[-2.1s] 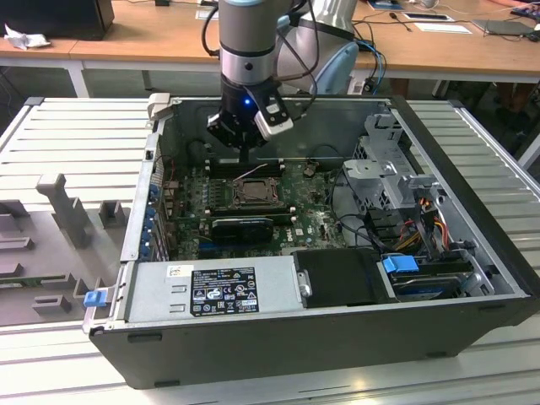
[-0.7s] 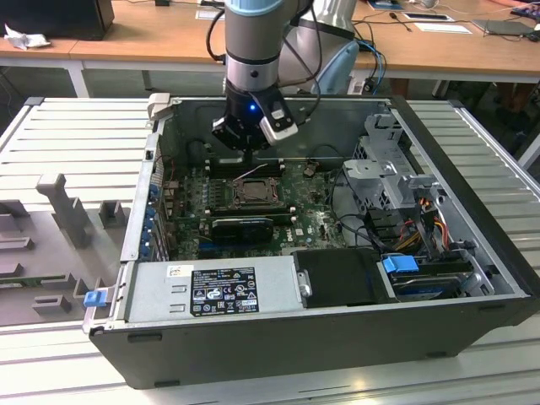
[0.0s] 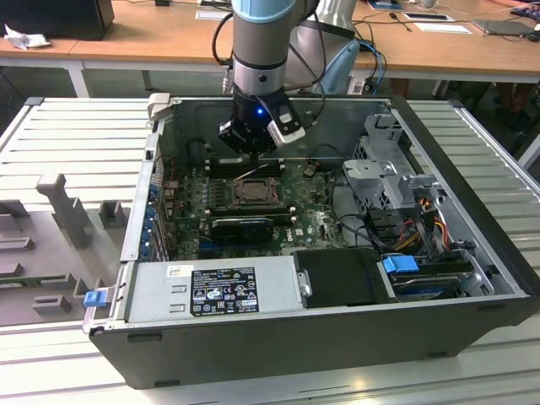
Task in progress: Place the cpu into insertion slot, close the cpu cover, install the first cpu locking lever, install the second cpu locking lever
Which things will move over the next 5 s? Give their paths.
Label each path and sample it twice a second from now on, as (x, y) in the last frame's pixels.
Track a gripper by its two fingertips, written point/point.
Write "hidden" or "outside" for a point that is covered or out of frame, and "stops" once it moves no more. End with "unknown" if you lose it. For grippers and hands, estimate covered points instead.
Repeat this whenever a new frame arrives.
gripper: (253, 167)/(253, 167) (258, 169)/(258, 169) (259, 171)/(259, 171) (260, 173)/(260, 173) (261, 175)/(261, 175) (261, 177)/(261, 177) (261, 178)/(261, 178) (262, 174)/(261, 174) stops

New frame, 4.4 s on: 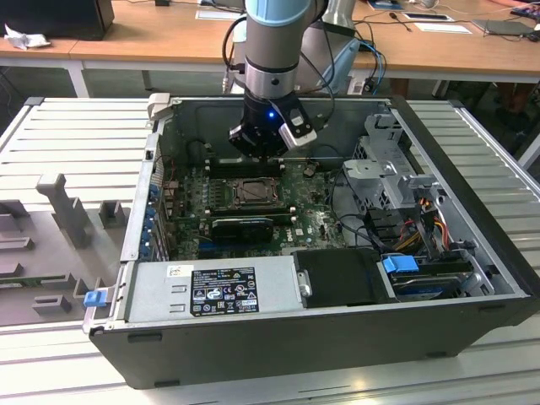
gripper: (262, 171)/(262, 171) (262, 172)/(262, 172) (263, 172)/(262, 172) (263, 171)/(262, 171) (263, 174)/(263, 174) (264, 173)/(264, 173) (265, 181)/(265, 181) (265, 183)/(265, 183) (266, 187)/(266, 187) (266, 190)/(266, 190) (266, 192)/(266, 192)

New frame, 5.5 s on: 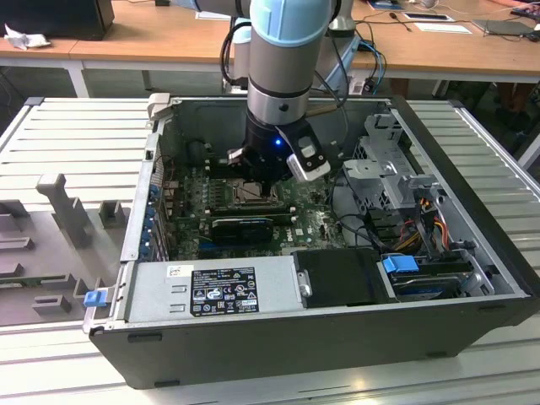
second metal CPU locking lever: (256, 196) (255, 200) (255, 203) (254, 206) stops
gripper: (265, 194)/(264, 194) (251, 196)/(251, 196) (245, 203)/(245, 203) (241, 205)/(240, 205) (236, 205)/(236, 205) (235, 205)/(234, 205) (234, 207)/(234, 207) (233, 205)/(233, 205) (232, 205)/(232, 205) (232, 199)/(232, 199) (232, 195)/(232, 196)

